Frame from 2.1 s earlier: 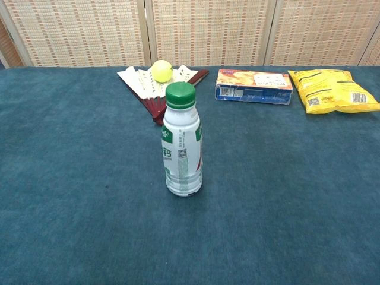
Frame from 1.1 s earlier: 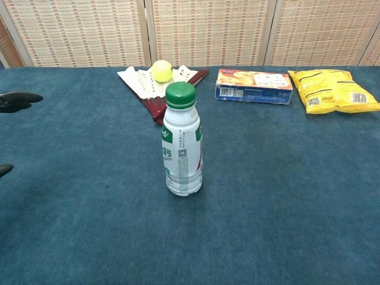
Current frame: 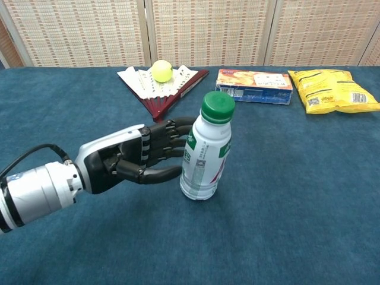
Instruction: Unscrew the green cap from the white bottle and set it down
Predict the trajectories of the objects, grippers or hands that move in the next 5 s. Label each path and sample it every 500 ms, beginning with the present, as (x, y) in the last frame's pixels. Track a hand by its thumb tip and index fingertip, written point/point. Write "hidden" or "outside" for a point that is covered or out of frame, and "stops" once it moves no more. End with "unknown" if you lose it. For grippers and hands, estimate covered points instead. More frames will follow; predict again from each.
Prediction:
white plastic bottle: (206, 156) (199, 153) (201, 153) (202, 152) (197, 151) (203, 155) stops
green bottle cap: (218, 105) (202, 98) (205, 98) (205, 97) (197, 95) (211, 99) (213, 98) (208, 96) (209, 97) (208, 97) (212, 97)
left robot hand: (181, 170)/(203, 122) (189, 168)/(205, 122) (208, 168)/(216, 125) (217, 162)/(224, 128) (215, 156)/(218, 137) (221, 161)/(221, 141) (223, 161)/(222, 142) (221, 160)/(220, 141) (222, 162)/(221, 142) stops
right robot hand: outside outside outside outside outside (338, 100)/(286, 58) (283, 94)/(236, 75) (265, 115)/(223, 96) (253, 113)/(217, 92) (252, 112)/(214, 90) (251, 112)/(210, 90)

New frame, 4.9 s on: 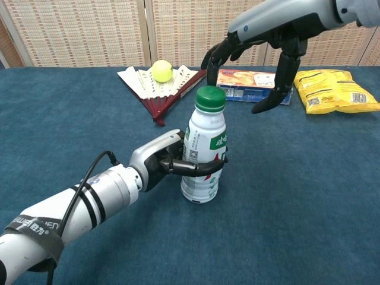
green bottle cap: (211, 97) (217, 99) (205, 91) (209, 96) (211, 98) (212, 93) (214, 96) stops
left robot hand: (224, 163)/(223, 143) (226, 165)/(225, 144) (222, 160)/(220, 142) (223, 166)/(220, 146) (224, 168)/(222, 148) (225, 166)/(222, 147) (224, 170)/(223, 150) (224, 171)/(223, 151) stops
right robot hand: (252, 112)/(212, 89) (246, 116)/(202, 93) (244, 127)/(195, 104) (262, 102)/(220, 78) (258, 110)/(216, 86) (251, 124)/(205, 100) (248, 105)/(198, 74) (253, 114)/(205, 85) (245, 115)/(201, 90) (234, 112)/(202, 93) (223, 109)/(198, 93)

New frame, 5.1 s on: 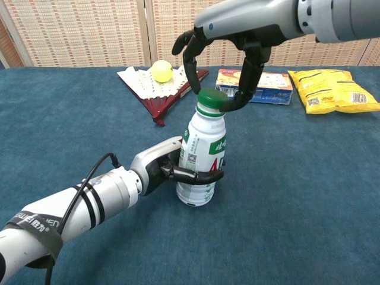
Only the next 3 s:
white plastic bottle: (202, 157) (194, 148) (165, 136) (157, 131) (151, 138) (141, 145) (153, 154)
green bottle cap: (213, 99) (226, 65) (275, 101) (278, 160) (259, 191) (256, 193) (256, 193)
left robot hand: (223, 173)/(221, 153) (214, 168)/(212, 148) (186, 152)/(183, 138) (176, 146)/(172, 129) (168, 154)/(167, 126) (147, 163)/(159, 114) (154, 167)/(170, 116)
right robot hand: (221, 109)/(197, 93) (232, 77)/(211, 59) (293, 91)/(261, 62) (319, 113)/(272, 68) (327, 108)/(279, 60) (336, 105)/(286, 56) (344, 103)/(293, 53)

